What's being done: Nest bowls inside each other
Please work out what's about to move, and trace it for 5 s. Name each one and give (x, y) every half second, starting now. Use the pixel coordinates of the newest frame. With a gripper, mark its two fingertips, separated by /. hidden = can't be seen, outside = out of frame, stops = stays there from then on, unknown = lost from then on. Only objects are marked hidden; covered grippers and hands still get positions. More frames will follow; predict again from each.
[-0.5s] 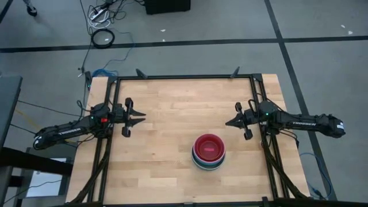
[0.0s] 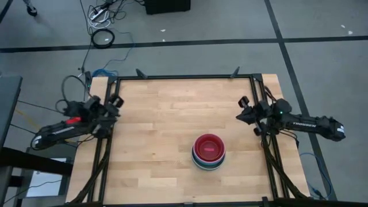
robot's left gripper: (120, 116)/(117, 120) (91, 111)/(87, 117) (34, 109)/(28, 116) outside (21, 111)/(16, 117) (36, 112)/(30, 117) (60, 117)/(56, 122) (98, 125)/(94, 129) (123, 133)/(119, 138) (129, 138)/(126, 141) (135, 141)/(132, 144)
robot's right gripper: (237, 118)/(237, 118) (248, 113)/(248, 113) (271, 108)/(271, 108) (307, 118)/(307, 118) (318, 121)/(318, 121) (307, 116)/(307, 116) (284, 118)/(284, 118) (256, 125)/(256, 125) (245, 130)/(245, 130) (237, 132)/(237, 132) (233, 132)/(233, 132)

